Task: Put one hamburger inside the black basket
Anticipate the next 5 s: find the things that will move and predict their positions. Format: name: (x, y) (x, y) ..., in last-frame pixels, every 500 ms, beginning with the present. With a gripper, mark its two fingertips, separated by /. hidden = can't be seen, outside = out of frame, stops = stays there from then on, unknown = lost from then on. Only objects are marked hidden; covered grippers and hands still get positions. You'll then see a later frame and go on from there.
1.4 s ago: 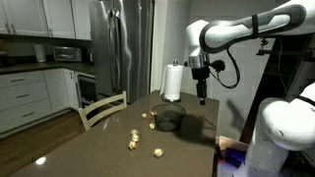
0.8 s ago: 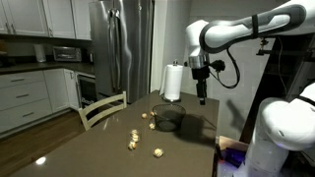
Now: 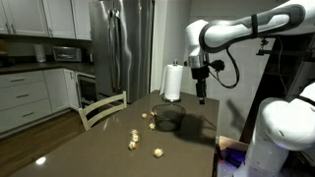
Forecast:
small toy hamburger: (158, 153) (158, 153) (158, 153) (158, 153) (158, 153) (158, 153) (158, 153) (158, 153) (158, 152) (159, 149) (162, 138)
gripper: (204, 97)/(202, 104) (195, 97)/(193, 104) (179, 107)/(178, 115) (168, 123)/(169, 132) (158, 136)/(161, 148) (155, 140)/(159, 152) (155, 141)/(159, 153) (156, 144)/(159, 154) (157, 148)/(159, 155) (158, 150)/(159, 153) (164, 140)/(165, 143)

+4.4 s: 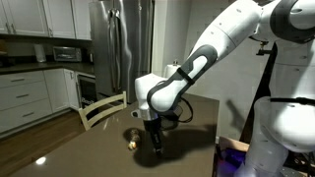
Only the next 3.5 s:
small toy hamburger: (158, 151) (162, 141) (161, 126) (158, 105) (159, 94) (162, 94) (163, 95) (170, 113)
gripper: (158, 150)/(159, 154) (163, 143)/(163, 146) (163, 128)/(163, 130) (157, 104)/(157, 106) (160, 95)/(159, 96) (164, 95)/(163, 96) (166, 95)/(163, 97) (168, 94)/(162, 99)

